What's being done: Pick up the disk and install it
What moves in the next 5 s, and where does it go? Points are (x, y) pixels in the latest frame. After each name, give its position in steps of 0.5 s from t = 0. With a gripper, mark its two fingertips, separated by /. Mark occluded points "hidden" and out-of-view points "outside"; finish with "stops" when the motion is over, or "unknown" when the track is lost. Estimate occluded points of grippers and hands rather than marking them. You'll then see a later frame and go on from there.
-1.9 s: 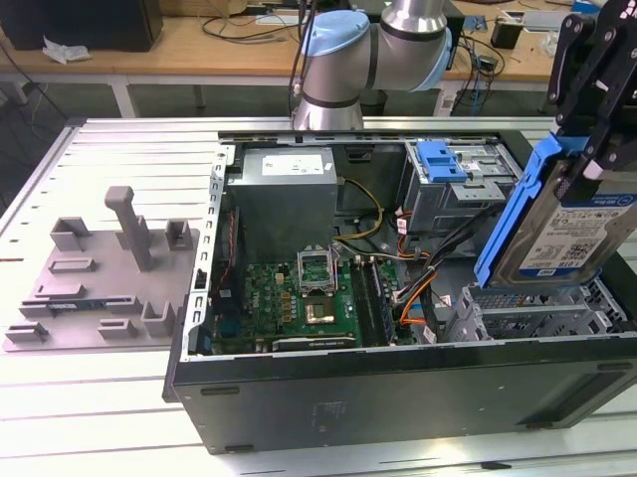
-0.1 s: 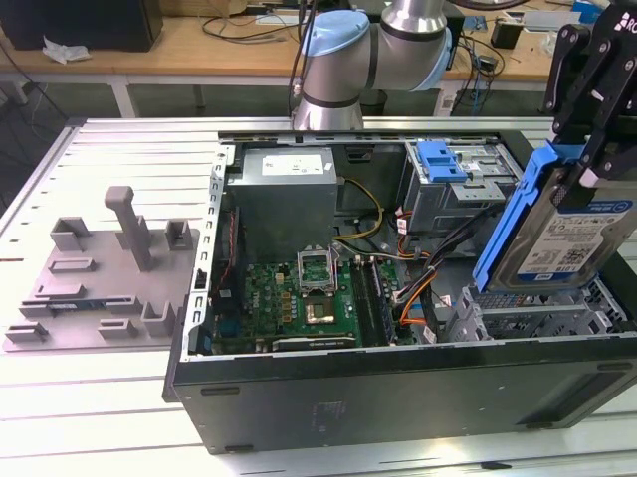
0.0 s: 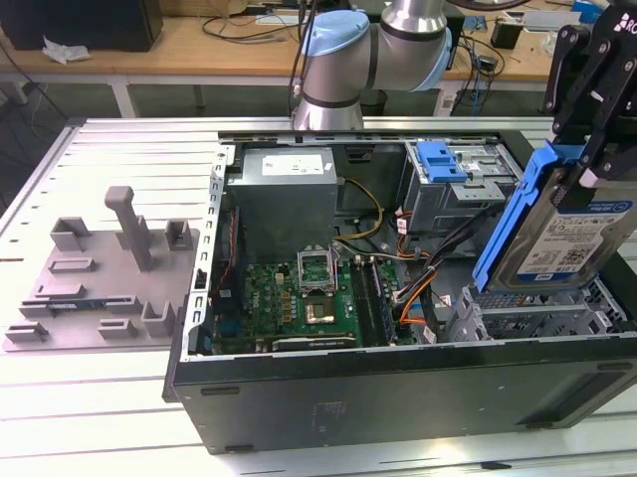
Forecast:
hard disk in blue caddy: (568, 222) (567, 223) (567, 225) (566, 227) (565, 229) (564, 231) (563, 233) (562, 235) (561, 236) (562, 236) (566, 231)
gripper: (547, 186)/(562, 208) (546, 187)/(562, 209) (546, 188)/(562, 211) (547, 191)/(562, 213) (546, 193)/(562, 216) (545, 195)/(561, 217) (543, 197)/(559, 220) (543, 199)/(558, 221) (542, 202)/(557, 224) stops

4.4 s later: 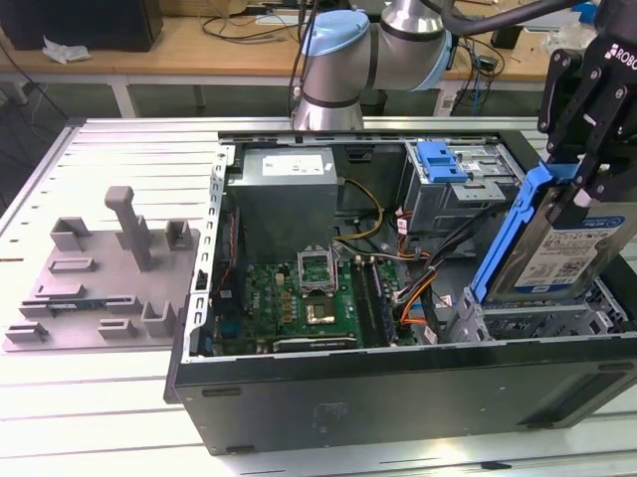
hard disk in blue caddy: (561, 236) (565, 232) (569, 228) (573, 224) stops
gripper: (542, 203)/(557, 225) (541, 204)/(556, 227) (545, 197)/(561, 220) (555, 183)/(573, 205) stops

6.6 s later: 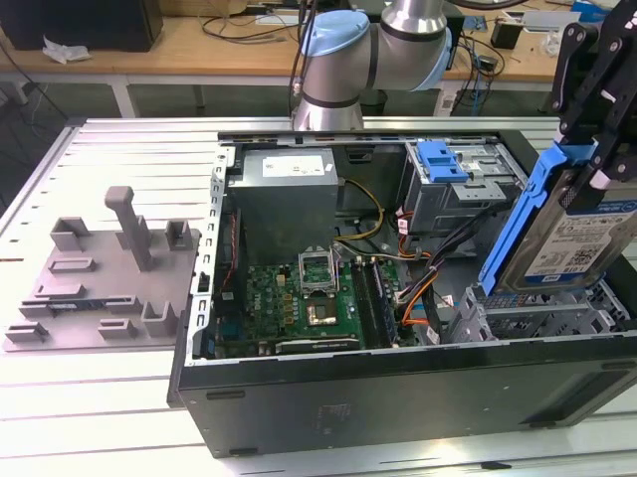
hard disk in blue caddy: (573, 223) (573, 223) (572, 223) (572, 223) (571, 224) (571, 226) (570, 228) (569, 231) (568, 234) (567, 236) (566, 239)
gripper: (553, 187)/(570, 209) (553, 187)/(570, 210) (552, 188)/(569, 210) (551, 186)/(568, 209) (551, 187)/(567, 210) (551, 190)/(567, 213) (551, 191)/(568, 214) (550, 194)/(566, 217) (549, 197)/(565, 220) (547, 201)/(563, 224) (545, 204)/(561, 227)

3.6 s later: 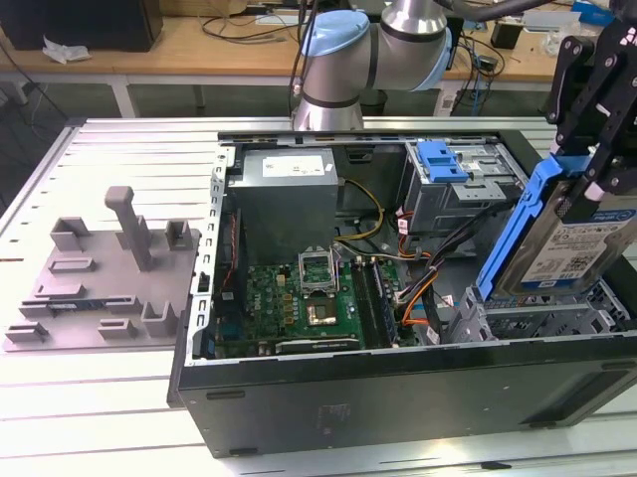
hard disk in blue caddy: (569, 232) (568, 234) (567, 237) (565, 240) (563, 244) (561, 248) (558, 253) (556, 257) (553, 263) (549, 270) (546, 277)
gripper: (550, 194)/(566, 217) (548, 198)/(565, 221) (547, 201)/(563, 224) (545, 205)/(560, 228) (542, 209)/(558, 232) (539, 213)/(555, 236) (537, 218)/(552, 241) (534, 222)/(548, 245) (531, 228)/(545, 250) (526, 235)/(540, 257) (522, 241)/(535, 264)

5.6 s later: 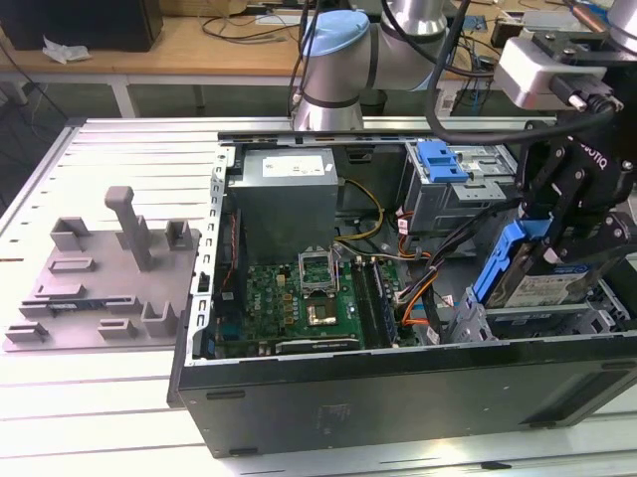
hard disk in blue caddy: (543, 282) (529, 304) (514, 326) (511, 331) stops
gripper: (519, 247)/(531, 269) (517, 244)/(533, 272) (517, 244)/(533, 272) (516, 244)/(533, 272) (516, 244)/(533, 272) (514, 240)/(530, 268) (506, 226)/(521, 252) (499, 208)/(513, 232) (496, 211)/(512, 232) (504, 217)/(522, 236) (516, 214)/(534, 233)

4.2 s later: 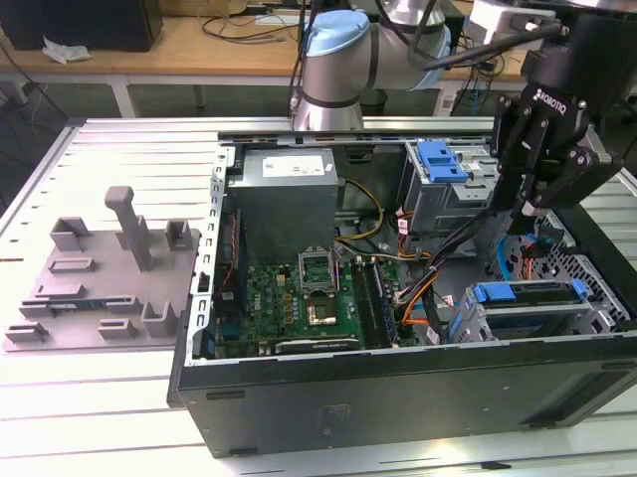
gripper: (498, 213)/(515, 234) (511, 216)/(529, 235) (519, 213)/(537, 232) (525, 211)/(541, 229) (531, 208)/(549, 225) (543, 202)/(562, 218) (551, 202)/(569, 217) (550, 204)/(567, 218) (553, 202)/(573, 212) (552, 203)/(570, 212) (548, 204)/(562, 213)

